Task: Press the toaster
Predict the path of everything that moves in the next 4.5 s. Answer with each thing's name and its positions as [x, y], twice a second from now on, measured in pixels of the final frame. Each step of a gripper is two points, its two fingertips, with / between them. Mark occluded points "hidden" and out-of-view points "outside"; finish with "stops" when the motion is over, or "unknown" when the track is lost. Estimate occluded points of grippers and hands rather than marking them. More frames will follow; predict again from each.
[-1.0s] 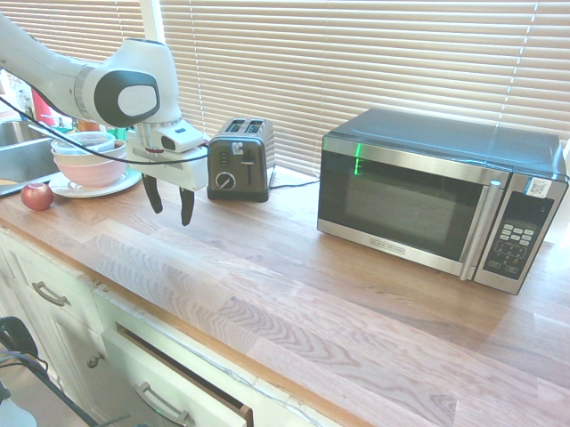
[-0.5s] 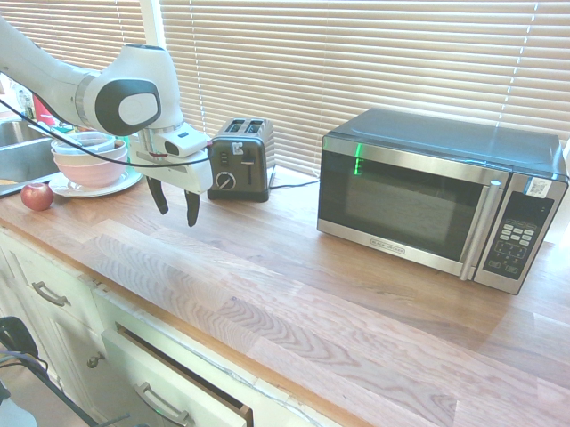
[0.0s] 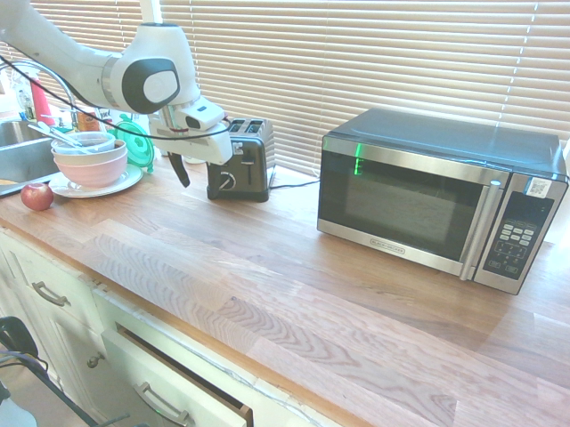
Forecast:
black toaster lever: [248, 163] [248, 163] [248, 163] [248, 163] [248, 163] [248, 163] [248, 163] [248, 163] [248, 165] [248, 176]
gripper: [214, 190]/[188, 181] [240, 166]/[214, 159] [230, 143]/[206, 136] [238, 148]/[214, 140] [239, 154]/[222, 149] [241, 143]/[233, 141] [243, 142]/[243, 142] [247, 152]/[247, 152] [248, 158]/[248, 158] [247, 170]/[247, 170]

